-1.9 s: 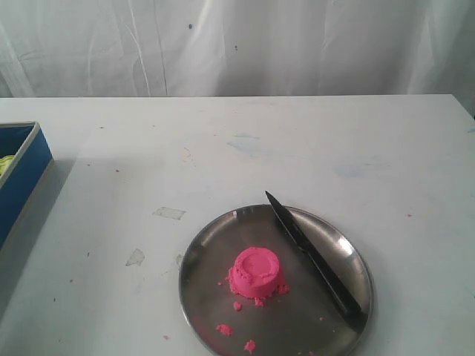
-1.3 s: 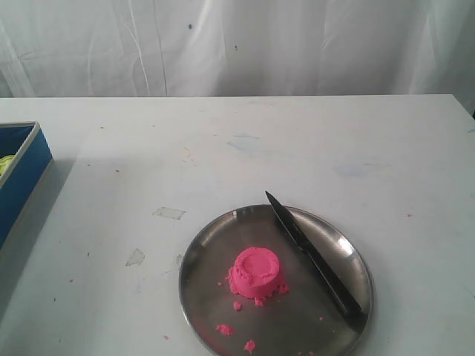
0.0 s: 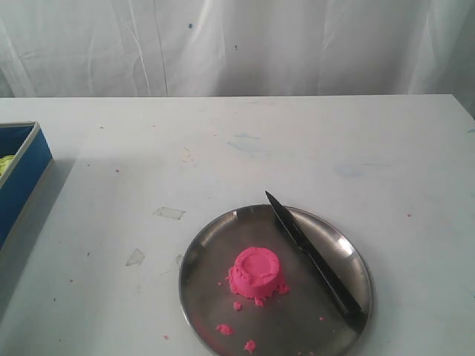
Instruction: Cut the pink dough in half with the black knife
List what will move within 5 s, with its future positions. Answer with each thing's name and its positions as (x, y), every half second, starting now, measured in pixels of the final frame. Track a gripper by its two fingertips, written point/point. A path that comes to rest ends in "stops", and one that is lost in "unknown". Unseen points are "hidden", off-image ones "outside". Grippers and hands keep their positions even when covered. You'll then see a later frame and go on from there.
black knife: (313, 254) (313, 254) (313, 254) (313, 254) (313, 254) (313, 254) (313, 254) (314, 254) (320, 265) (333, 294) (331, 289)
blue box: (16, 181) (16, 181) hidden hidden (4, 169) (4, 170) hidden hidden hidden hidden hidden
robot's right gripper: outside outside outside (472, 175)/(472, 175) (353, 254)/(353, 254) (313, 246)/(322, 242) (306, 270)/(329, 258) (311, 274)/(324, 268) (328, 293)/(341, 285) (343, 333)/(357, 324) (338, 326)/(352, 319)

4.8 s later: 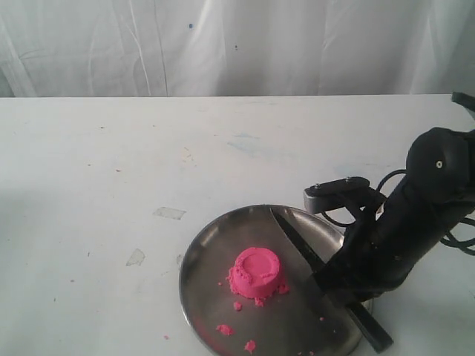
black knife: (329, 278) (334, 304) (331, 306) (331, 306) (331, 306) (331, 306) (331, 306) (331, 306) (339, 304) (339, 292) (329, 240)
robot's right gripper: (331, 302)/(345, 296) (341, 336)/(355, 330) (338, 337)/(357, 329) (330, 286)/(350, 279) (345, 266)/(361, 269) (369, 314)/(391, 312) (351, 350)/(379, 355) outside outside outside (350, 305)/(361, 304)

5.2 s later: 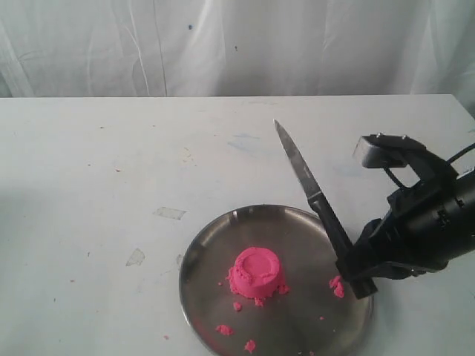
black knife: (323, 208) (326, 183) (330, 157) (333, 131) (327, 164) (320, 196) (314, 230) (309, 267) (300, 286) (296, 282) (294, 279)
robot's left gripper: outside outside outside outside outside (30, 64)/(33, 65) (169, 201)/(171, 203) (217, 201)/(219, 203) (224, 220)/(226, 222) (225, 212)/(226, 214) (224, 211)/(226, 212)
robot's right gripper: (340, 277)/(351, 273) (331, 264)/(342, 255) (331, 247)/(343, 239) (337, 207)/(351, 204) (315, 212)/(327, 208) (344, 243)/(357, 235) (355, 288)/(366, 278) (345, 323)/(356, 312) (338, 339)/(348, 329) (333, 334)/(343, 324) (349, 314)/(358, 300)

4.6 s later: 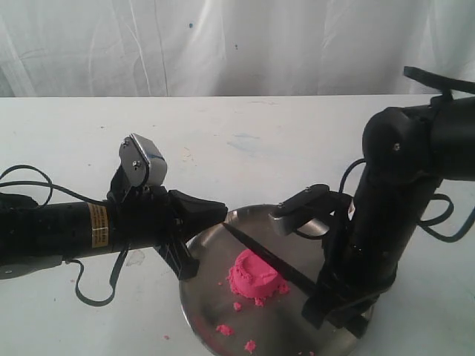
black knife: (293, 277) (294, 280) (294, 282) (289, 289) (283, 288) (282, 288) (282, 288) (282, 288) (281, 289) (280, 291) (279, 292)
pink dough: (256, 274) (256, 274) (256, 274) (250, 280) (247, 282) stops
robot's left gripper: (225, 212)/(226, 213) (224, 211)/(226, 212) (224, 210)/(226, 212) (220, 199)/(221, 201) (231, 201)/(233, 203) (226, 227)/(227, 229) (218, 233)/(220, 235) (217, 234)/(219, 236) (217, 231)/(218, 233) (218, 237)/(220, 238) (221, 239)/(222, 241)
robot's right gripper: (331, 328)/(341, 317) (342, 316)/(351, 301) (339, 327)/(348, 313) (332, 340)/(342, 325) (324, 335)/(333, 321) (324, 335)/(333, 321) (323, 335)/(332, 320) (322, 333)/(331, 319) (322, 340)/(331, 325) stops

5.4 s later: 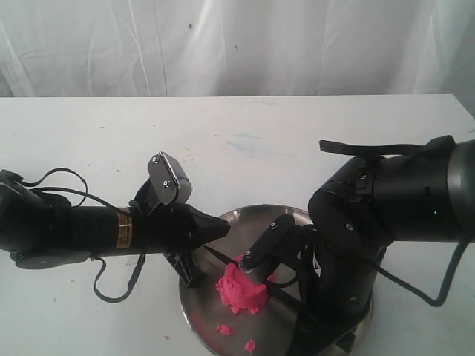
robot's left gripper: (227, 230)/(228, 232) (213, 227)/(214, 229) (215, 236)/(216, 237) (214, 236)/(216, 238) (215, 240)/(216, 242) (215, 246)/(217, 248) (215, 246)/(217, 248) (221, 245)/(222, 248) (215, 250)/(216, 252) (217, 254)/(218, 256) (230, 235)/(231, 237)

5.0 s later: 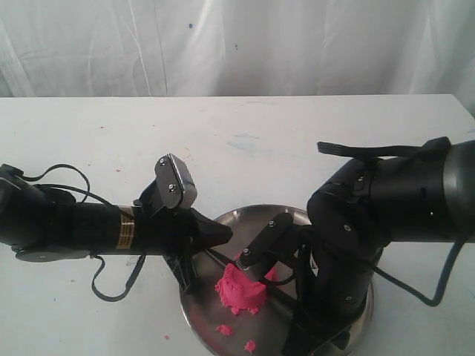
black knife: (274, 292) (275, 293) (274, 291) (272, 290) (272, 290) (271, 289) (271, 289) (274, 288) (285, 283) (297, 281) (288, 289)
pink dough: (246, 283) (246, 283) (245, 281) (244, 280) (244, 280) (244, 280) (244, 280) (245, 280) (250, 278) (258, 278) (258, 278)
robot's left gripper: (230, 235)/(231, 237) (222, 247)/(223, 249) (221, 244)/(222, 246) (220, 244)/(221, 246) (219, 243)/(220, 245) (226, 215)/(227, 217) (142, 70)/(144, 72) (122, 58)/(124, 59) stops
robot's right gripper: (317, 337)/(325, 323) (319, 339)/(328, 325) (314, 335)/(324, 322) (314, 336)/(324, 323) (312, 340)/(321, 327) (310, 339)/(320, 326) (310, 339)/(320, 326) (313, 338)/(322, 325) (328, 327)/(337, 315) (341, 327)/(351, 314) (336, 331)/(345, 318)

